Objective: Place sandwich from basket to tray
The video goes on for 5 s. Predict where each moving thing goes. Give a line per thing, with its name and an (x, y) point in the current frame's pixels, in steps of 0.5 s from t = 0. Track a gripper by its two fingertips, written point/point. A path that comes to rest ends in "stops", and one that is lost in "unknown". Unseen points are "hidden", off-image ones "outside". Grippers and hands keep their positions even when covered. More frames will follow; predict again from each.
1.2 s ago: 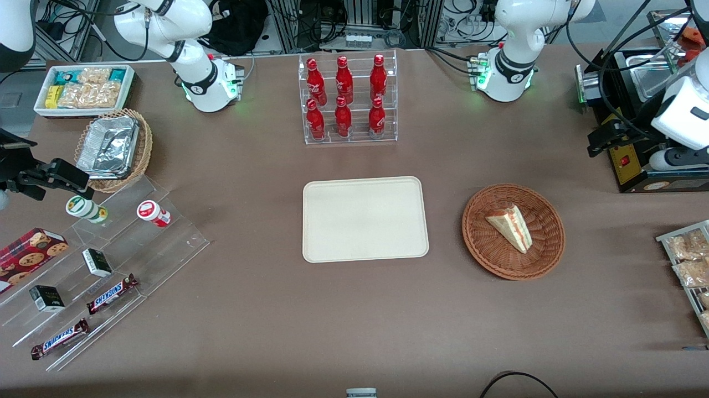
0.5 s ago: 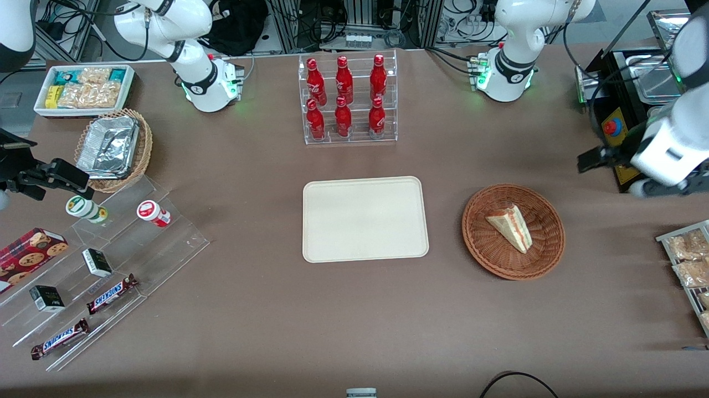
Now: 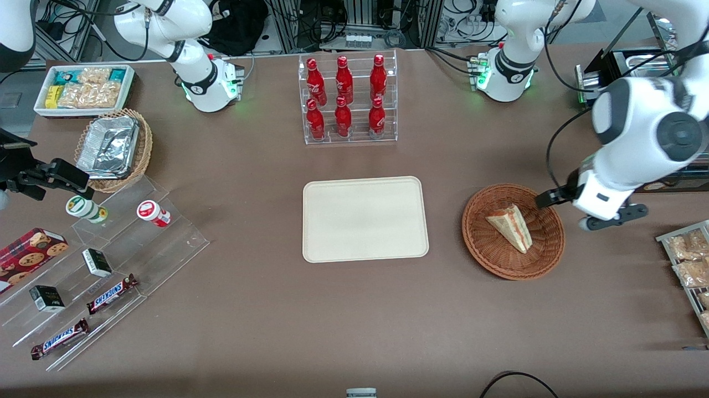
triangular sandwich: (511, 227) (511, 227) (511, 227) (511, 227) (511, 227) (514, 225) (492, 224) (425, 222) (385, 220) (368, 215) (364, 214)
gripper: (541, 205)/(574, 196) (516, 218)/(540, 201) (509, 219)/(531, 202) (501, 226)/(522, 209) (502, 226)/(516, 215) (518, 221)/(522, 218) (489, 211)/(494, 208) (418, 205)/(423, 204) (378, 206)/(383, 205) (367, 203)/(371, 203) (362, 203)/(367, 203)

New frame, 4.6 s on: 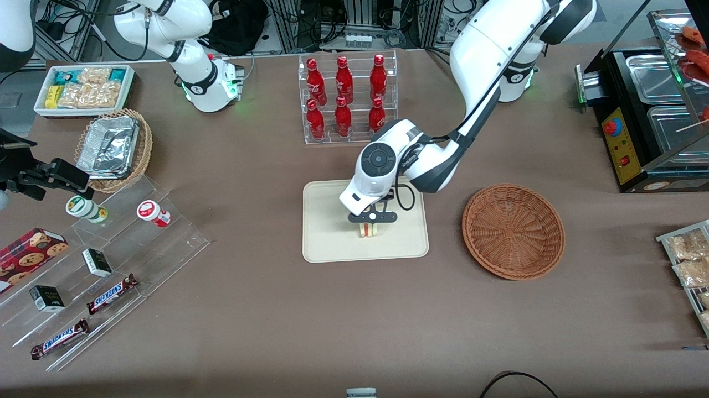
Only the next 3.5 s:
gripper: (365, 202)/(370, 202) (360, 203)/(368, 203) (349, 206)/(377, 206) (402, 199)/(438, 190) (507, 179)/(548, 166) (559, 165)/(603, 157) (590, 152)/(634, 148) (599, 152)/(644, 148)

